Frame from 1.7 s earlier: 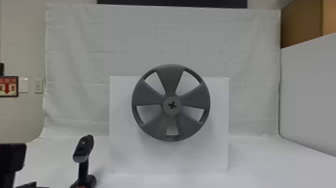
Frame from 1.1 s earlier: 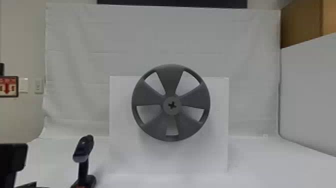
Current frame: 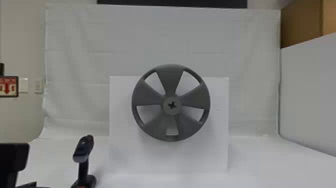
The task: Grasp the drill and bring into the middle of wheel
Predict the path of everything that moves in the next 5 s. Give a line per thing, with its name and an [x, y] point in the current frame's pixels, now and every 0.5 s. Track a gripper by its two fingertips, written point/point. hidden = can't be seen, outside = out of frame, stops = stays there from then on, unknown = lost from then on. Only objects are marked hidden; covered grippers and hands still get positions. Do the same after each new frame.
robot's left gripper: [40, 186]/[78, 187] [40, 186]/[78, 187] [45, 180]/[82, 182] [61, 179]/[95, 179] [66, 174]/[99, 173] [69, 168]/[101, 167] [69, 168]/[101, 167] [67, 169]/[98, 167] [65, 169]/[96, 167] [66, 168]/[96, 165] [77, 165]/[87, 165]

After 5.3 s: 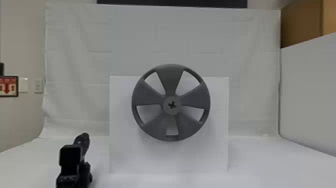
dark blue cordless drill: [80, 160] [79, 160] [77, 158] [80, 141] [83, 124] [111, 123] [133, 128] [145, 131] [155, 134] [163, 137] [163, 137]
robot's left gripper: [78, 164]/[86, 164] [77, 165]/[85, 165] [75, 162]/[83, 161] [75, 143]/[83, 143] [81, 124]/[90, 125] [114, 125]/[123, 126] [136, 132]/[145, 133] [146, 136]/[155, 137] [159, 141]/[167, 143] stops

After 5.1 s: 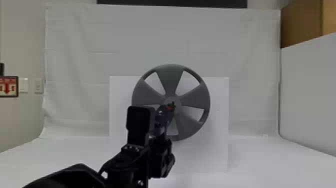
dark blue cordless drill: [163, 137] [163, 137] [163, 137] [162, 137] [162, 137] [162, 137] [162, 137] [162, 137] [154, 140] [135, 147] [117, 154]
robot's left gripper: [162, 140]/[169, 142] [162, 140]/[170, 141] [161, 140]/[169, 142] [161, 140]/[168, 142] [161, 140]/[168, 142] [161, 140]/[168, 142] [161, 140]/[168, 142] [161, 140]/[169, 142] [161, 138]/[169, 139] [140, 145]/[148, 146] [112, 154]/[120, 155]

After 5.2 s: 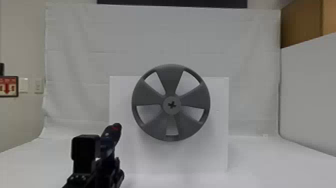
dark blue cordless drill: [110, 156] [109, 160] [109, 164] [108, 167] stops
robot's left gripper: [110, 159]/[118, 159] [108, 165]/[115, 165] [108, 169]/[116, 169] [108, 170]/[115, 170] [104, 174]/[114, 174] [95, 177]/[118, 177] [88, 181]/[122, 180] [88, 173]/[119, 175] [82, 169]/[108, 177] [61, 173]/[86, 181] [39, 170]/[67, 175]

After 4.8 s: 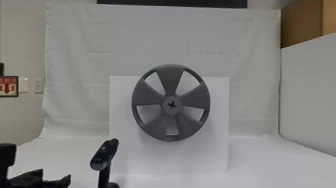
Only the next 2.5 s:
robot's left gripper: [47, 172]/[73, 178] [26, 163]/[60, 165] [18, 160]/[57, 159] [23, 160]/[61, 159] stops

